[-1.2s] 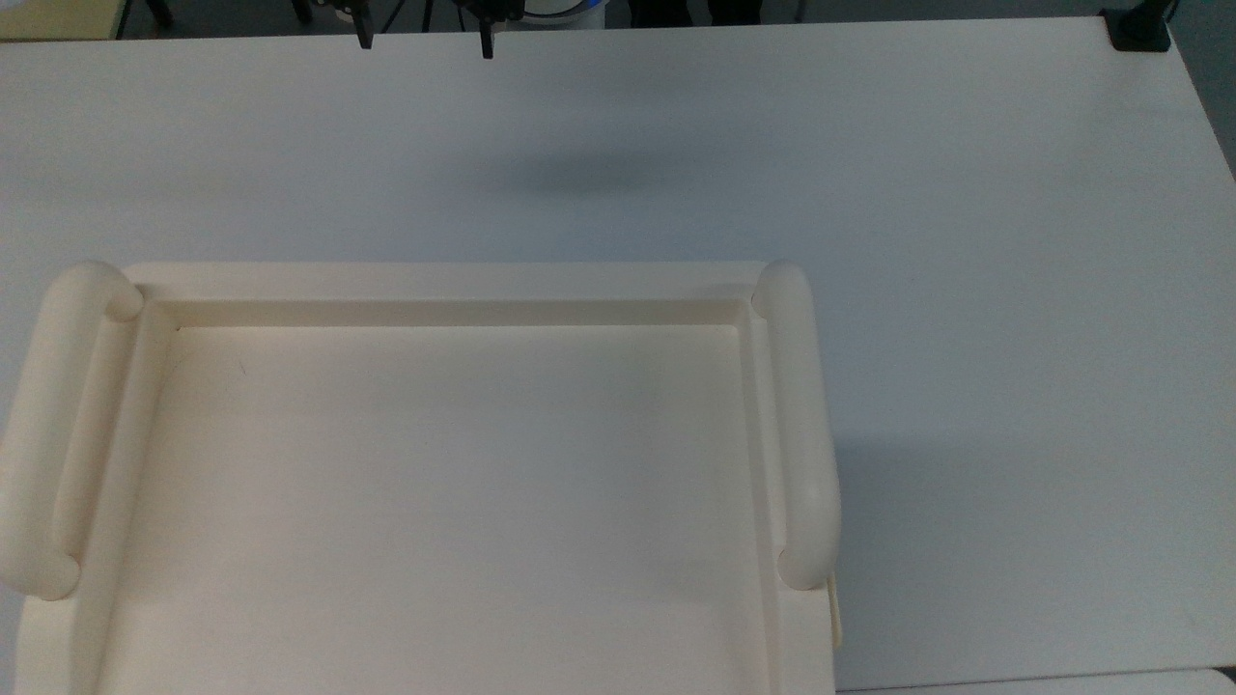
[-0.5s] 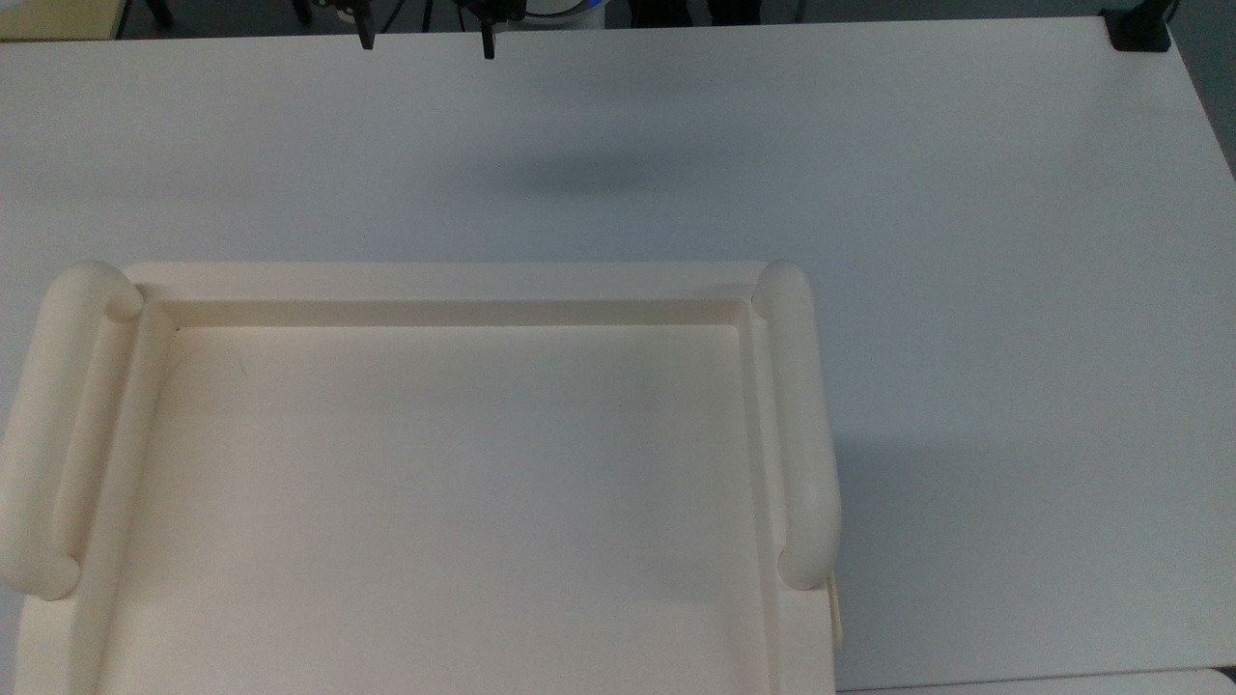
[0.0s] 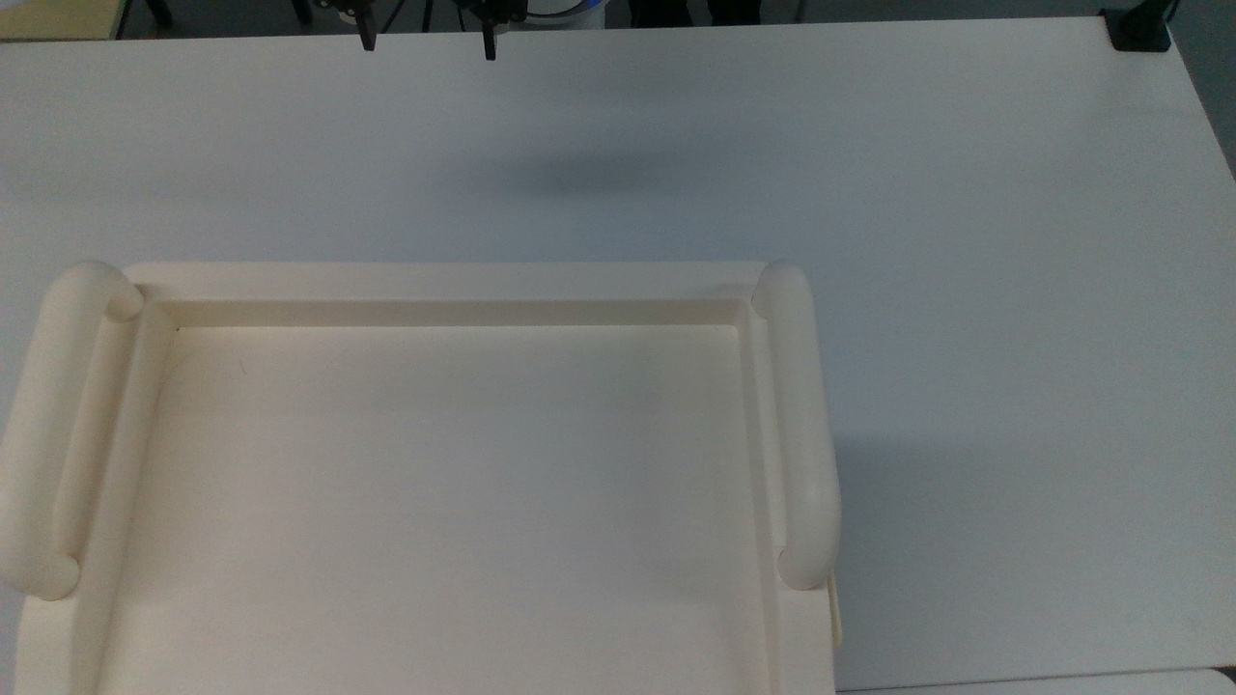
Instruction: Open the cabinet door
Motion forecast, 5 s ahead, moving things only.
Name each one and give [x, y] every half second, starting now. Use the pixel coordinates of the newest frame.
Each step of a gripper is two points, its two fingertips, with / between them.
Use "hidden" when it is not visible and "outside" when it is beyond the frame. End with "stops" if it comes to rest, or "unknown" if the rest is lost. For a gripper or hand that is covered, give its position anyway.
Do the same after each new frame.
gripper: [381, 52]/[490, 61] [418, 88]/[530, 92] [517, 200]/[635, 203] [568, 286]/[699, 295] [604, 314]/[740, 321] [610, 332]/[730, 341] [646, 344]/[714, 349] [654, 347]/[681, 349] [636, 276]/[663, 280] [530, 119]/[644, 142] [529, 60]/[674, 78]

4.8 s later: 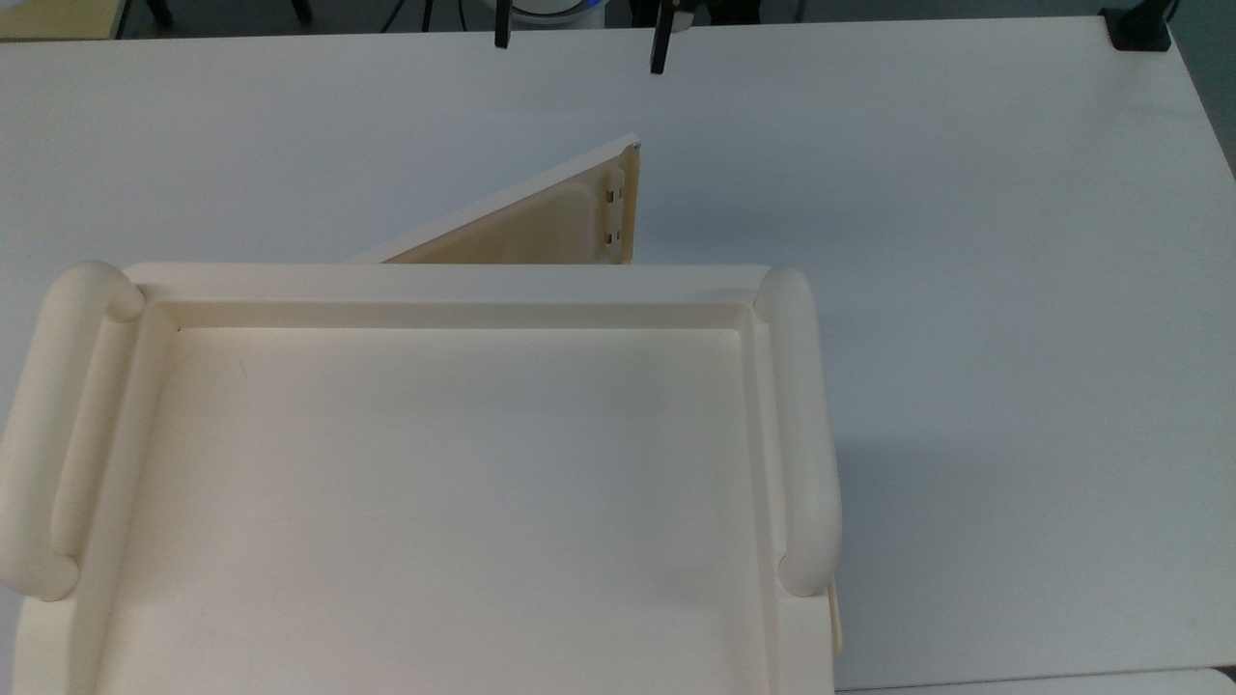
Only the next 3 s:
cream cabinet door: [460, 272] [454, 266] [452, 265] [379, 220] [311, 202] [260, 203] [238, 208]
gripper: [511, 47]/[651, 71] [566, 132]/[714, 143] [583, 196]/[721, 205] [484, 108]/[611, 124] [479, 93]/[599, 109] [450, 99]/[563, 110] [432, 82]/[543, 93]

